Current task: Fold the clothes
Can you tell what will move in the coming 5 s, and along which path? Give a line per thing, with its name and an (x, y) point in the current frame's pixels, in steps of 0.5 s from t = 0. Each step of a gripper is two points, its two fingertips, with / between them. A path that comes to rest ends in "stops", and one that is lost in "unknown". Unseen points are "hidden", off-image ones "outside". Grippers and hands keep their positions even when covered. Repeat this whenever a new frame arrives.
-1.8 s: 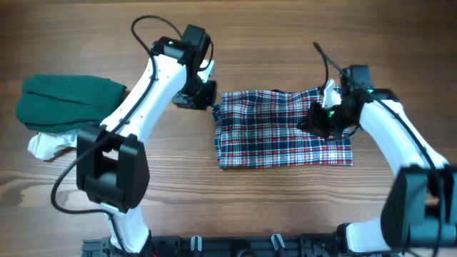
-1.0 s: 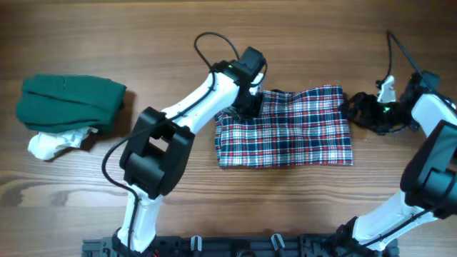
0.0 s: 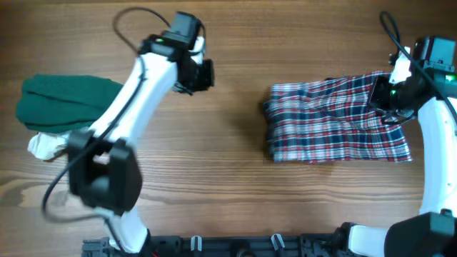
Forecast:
plaid garment: (337, 120) (318, 124) (334, 129) (338, 130) (336, 129) (329, 127) (320, 125) (308, 123) (301, 121) stops
robot's left gripper: (205, 84)/(208, 84) (193, 71)/(198, 71) (250, 72)/(254, 72) (340, 115)/(342, 116) (343, 134)/(345, 133) (301, 119)/(303, 118) (268, 70)/(275, 67) (199, 54)/(209, 52) (269, 95)/(269, 95) (274, 121)/(276, 122) (253, 98)/(277, 98)
robot's right gripper: (371, 101)/(374, 102) (315, 114)/(318, 115) (382, 121)/(385, 122) (386, 121)/(389, 123) (386, 122)/(389, 124) (381, 122)/(384, 124) (362, 117)/(365, 118) (276, 90)/(292, 100) (320, 107)/(326, 110) (306, 118)/(315, 123) (327, 108)/(331, 110)

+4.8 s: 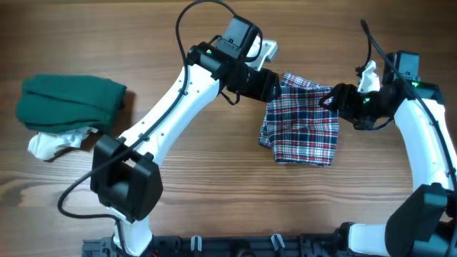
plaid garment: (301, 121) (301, 121) (301, 120) (303, 119) (198, 52) (41, 78) (58, 98) (55, 103) stops
robot's left gripper: (260, 89)/(280, 94) (246, 104)/(271, 99) (277, 125)/(298, 121) (290, 127)/(292, 127) (175, 39)/(177, 38) (33, 82)/(33, 80) (64, 121)/(66, 110) (32, 127)/(44, 93) (58, 97)/(58, 97) (77, 82)/(90, 75) (95, 90)/(149, 100)
robot's right gripper: (321, 103)/(338, 113) (319, 126)/(319, 126) (318, 125)/(319, 126) (320, 124)/(321, 125) (345, 86)/(346, 86) (344, 91)/(344, 91) (344, 94)/(344, 94) (343, 94)/(344, 95) (343, 96)/(343, 96) (349, 68)/(351, 68) (339, 89)/(378, 70)

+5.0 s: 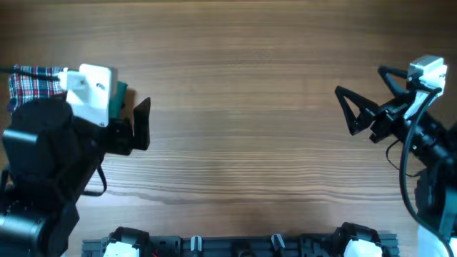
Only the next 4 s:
robot's left gripper: (95, 90)/(149, 100) (92, 91)/(146, 101) (92, 91)/(146, 101) (92, 91)/(146, 101) (92, 91)/(146, 100) (89, 92)/(143, 100) (121, 127)/(163, 136) (133, 138)/(170, 147) (134, 139)/(171, 147)
robot's right gripper: (339, 89)/(378, 70) (344, 72)/(363, 82) (341, 121)/(390, 104) (319, 151)/(357, 143) (315, 152)/(351, 145) stops

